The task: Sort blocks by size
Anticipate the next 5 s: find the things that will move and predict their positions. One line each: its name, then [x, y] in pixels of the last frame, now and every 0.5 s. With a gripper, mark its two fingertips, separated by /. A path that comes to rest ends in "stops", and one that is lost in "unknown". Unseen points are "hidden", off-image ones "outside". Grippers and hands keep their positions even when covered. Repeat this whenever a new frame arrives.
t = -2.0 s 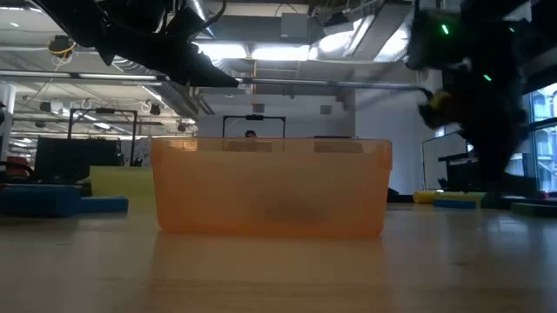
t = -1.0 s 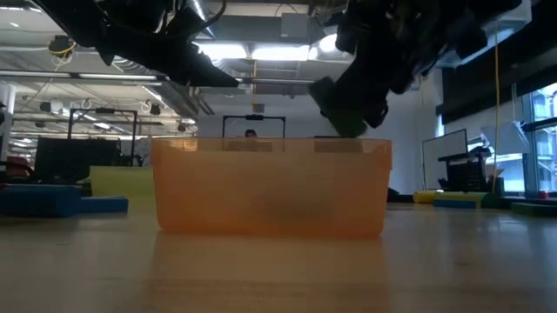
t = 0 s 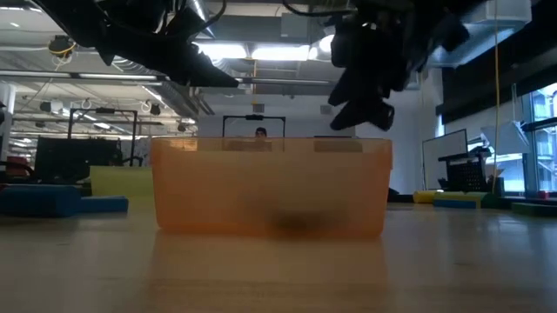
green rectangular block: [536, 210] [536, 210] [536, 210] [536, 210] [516, 209] [491, 209] [466, 209] [468, 209] [469, 209] [453, 198] [411, 169]
robot's right gripper: [333, 105]/[336, 127] [422, 149]/[436, 147] [502, 187]/[517, 179] [545, 198]/[545, 198] [533, 206]/[534, 205] [448, 196]/[449, 196] [444, 172]/[448, 172] [456, 193]/[482, 189] [457, 214]/[486, 209] [460, 214]/[473, 211] [448, 206]/[456, 205]

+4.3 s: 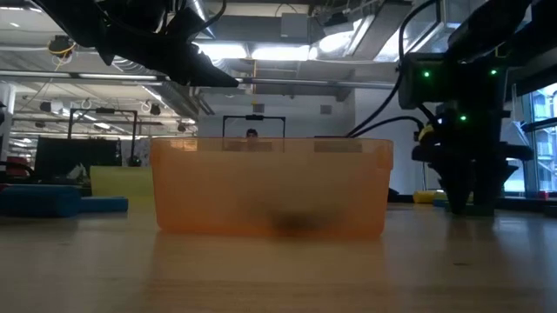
green rectangular block: [470, 210] [428, 180] [385, 151] [345, 119] [318, 91] [316, 146] [326, 214] stops
robot's right gripper: [457, 214]/[478, 210] [461, 213]/[469, 211] [414, 183]/[422, 183] [339, 111]/[342, 122] [318, 88]/[316, 103] [319, 138]/[319, 149] [318, 121]/[322, 143] [358, 132]/[368, 136] [386, 150]/[397, 148] [421, 152]/[430, 148] [430, 147]/[438, 140]

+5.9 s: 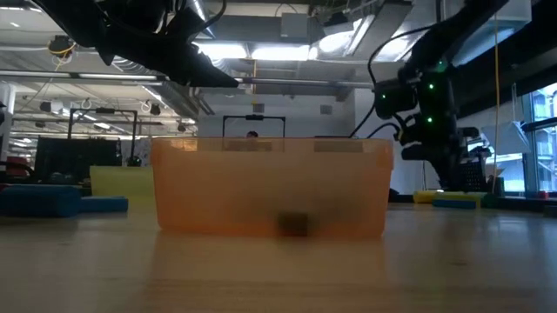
blue rectangular block: [454, 203] [452, 204] [440, 204] [438, 205] [437, 206] [435, 206] [417, 195] [373, 166] [323, 134] [312, 154] [310, 188]
robot's left gripper: [237, 84]/[236, 84] [237, 84]/[237, 84] [237, 84]/[237, 84] [237, 84]/[237, 84] [237, 84]/[237, 84] [237, 84]/[237, 84] [237, 84]/[237, 84] [237, 84]/[237, 84] [237, 84]/[236, 85] [235, 84]/[231, 82] [224, 95]/[221, 93]
robot's right gripper: [447, 185]/[448, 185] [453, 199]/[454, 199] [440, 203]/[440, 203] [434, 197]/[434, 197] [436, 190]/[444, 189] [433, 210]/[444, 208] [425, 205]/[431, 204] [354, 154]/[359, 159] [324, 130]/[323, 141] [320, 140]/[317, 153] [329, 78]/[317, 99]

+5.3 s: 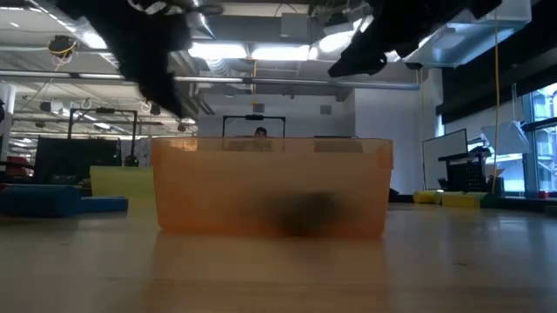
blue rectangular block: [95, 204] [95, 204] [95, 204] [90, 205] [87, 204] [87, 199] [87, 194] [142, 154] [214, 116] [249, 110] [256, 141]
robot's left gripper: [183, 114]/[181, 109] [130, 156]/[129, 155] [116, 183]/[115, 184] [112, 185]/[109, 184] [108, 202]/[107, 204] [98, 208]/[93, 210] [113, 195]/[108, 196] [169, 153]/[165, 150] [237, 98]/[234, 92] [278, 96]/[275, 90] [279, 107]/[275, 102]
robot's right gripper: [342, 62]/[332, 76] [332, 67]/[331, 75] [333, 70]/[332, 78] stops

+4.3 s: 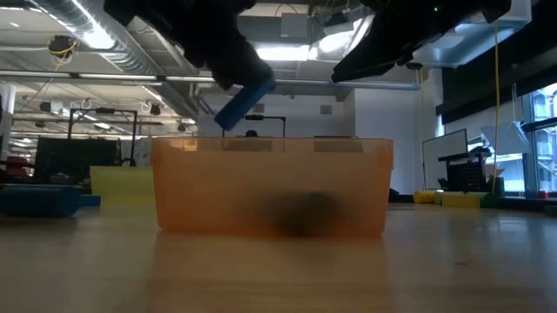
blue rectangular block: [309, 208] [309, 208] [309, 208] [292, 207] stops
blue rectangular block: [245, 103] [254, 121] [254, 188] [226, 214] [219, 217] stops
robot's left gripper: [268, 81]/[265, 74] [279, 107]/[276, 102] [277, 109]/[273, 103] [279, 110]/[270, 101] [279, 110]/[270, 100] [279, 109]/[271, 99] [252, 98]/[243, 87] [155, 116]/[154, 111] [115, 161]/[120, 163] [86, 180]/[92, 184] [71, 201]/[75, 204]
robot's right gripper: [335, 74]/[334, 80] [335, 74]/[334, 80] [335, 74]/[334, 80] [335, 74]/[334, 80] [335, 74]/[334, 81] [335, 74]/[334, 81] [335, 74]/[334, 81] [335, 74]/[334, 81] [323, 49]/[322, 59] [335, 2]/[333, 14] [337, 4]/[334, 17]

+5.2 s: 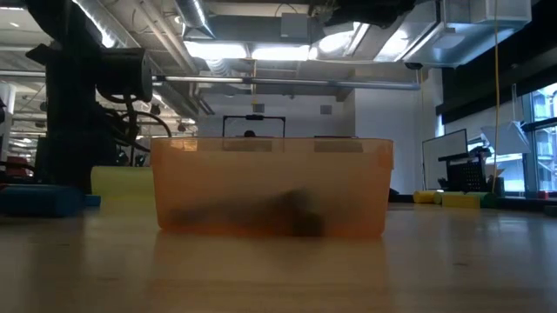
blue rectangular block: [73, 201] [101, 185] [184, 111] [209, 113] [233, 114] [235, 203] [241, 215] stops
large blue cylinder: [38, 201] [38, 201] [38, 201] [38, 201] [38, 201] [38, 201] [38, 201] [38, 201] [38, 201] [52, 194] [85, 178]
robot's left gripper: [73, 202]/[76, 204] [106, 187]/[107, 187] [192, 114]/[191, 108] [225, 70]/[221, 61] [246, 112]/[240, 107] [256, 118]/[246, 113] [219, 100]/[201, 90] [102, 147]/[74, 142] [74, 179]/[43, 177] [63, 202]/[32, 203] [70, 199]/[55, 200]

